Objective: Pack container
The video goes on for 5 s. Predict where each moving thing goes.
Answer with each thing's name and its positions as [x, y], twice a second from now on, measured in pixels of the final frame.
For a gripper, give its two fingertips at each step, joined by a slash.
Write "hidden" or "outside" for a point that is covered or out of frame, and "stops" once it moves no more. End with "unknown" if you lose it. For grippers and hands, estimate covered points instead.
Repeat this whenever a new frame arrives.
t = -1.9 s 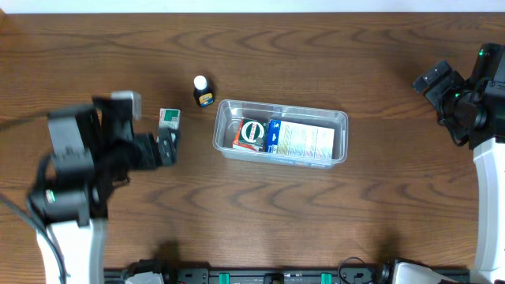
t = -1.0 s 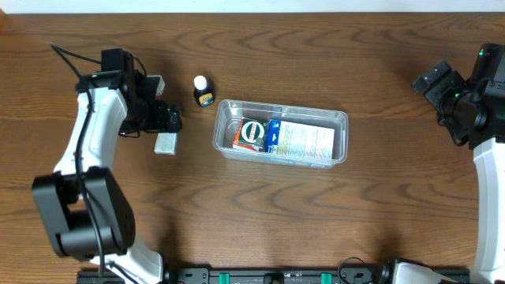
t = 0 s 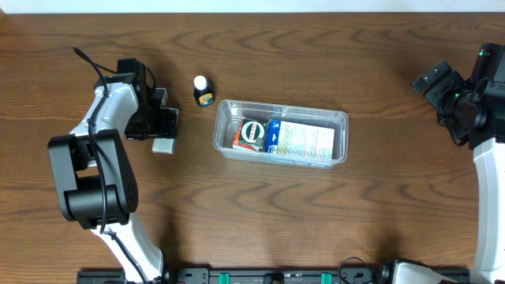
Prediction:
white and green medicine box: [166, 131] [167, 130] [170, 125] [183, 108] [237, 104] [284, 118] [301, 127] [305, 144] stops
robot's left gripper: [151, 124]/[177, 125] [166, 122]/[187, 123] [169, 126]/[183, 126] [164, 84]/[181, 85] [240, 96]/[253, 111] [286, 115]/[289, 131] [310, 110]/[311, 127] [310, 124]/[308, 144] [312, 113]/[309, 142] [185, 55]/[227, 71] [159, 76]/[200, 74]

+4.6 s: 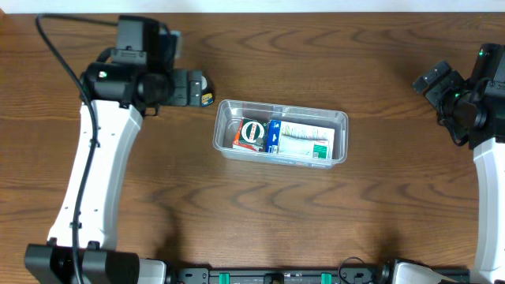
small dark bottle with white cap: [204, 92] [204, 92] [204, 92] [204, 92] [204, 92] [202, 93] [201, 96] [199, 101] [203, 110] [222, 132] hidden
robot's left gripper: [165, 70]/[208, 76] [155, 66]/[198, 63] [169, 74]/[206, 68] [183, 66]/[219, 61] [187, 71]/[219, 66] [195, 72]/[212, 69] [199, 73]/[208, 71] [192, 73]/[202, 71] [206, 85]/[216, 90] [229, 107]/[234, 116] [241, 99]/[243, 110]

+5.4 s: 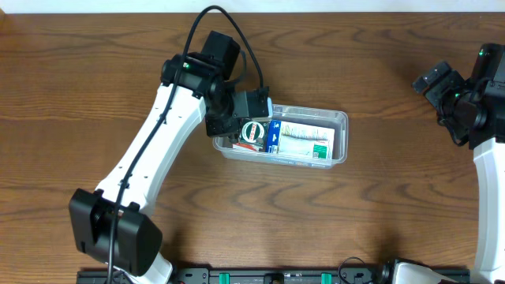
robot's left gripper: [244, 108]/[244, 118] [246, 109]/[246, 119] [243, 109]/[243, 118] [244, 105]/[243, 120] [247, 102]/[245, 124] [255, 103]/[253, 126] [260, 98]/[267, 133] [245, 107]/[278, 114] [240, 113]/[277, 112] [252, 117]/[288, 119] [259, 115]/[295, 117]

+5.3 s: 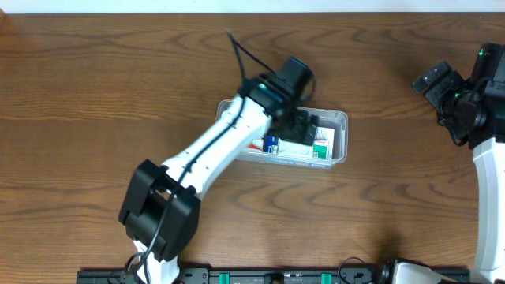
robot's left gripper: [287, 124]/[323, 133] [284, 135]/[321, 145] [208, 91]/[255, 104] [132, 102]/[184, 110] [144, 146]/[188, 154] [142, 152]/[185, 158] stops
robot's right gripper: [422, 77]/[449, 111] [422, 77]/[449, 111] [422, 77]/[449, 111] [422, 77]/[449, 111] [422, 77]/[449, 111] [422, 77]/[449, 111] [422, 77]/[449, 111] [422, 77]/[449, 111] [422, 77]/[449, 110] [396, 133]/[429, 159] [384, 146]/[427, 150]

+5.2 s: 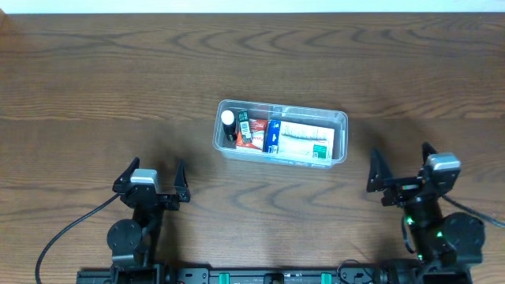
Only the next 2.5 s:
robot's right gripper: [375, 147]/[421, 143] [361, 154]/[404, 147] [359, 161]/[400, 156] [363, 160]/[405, 155] stops

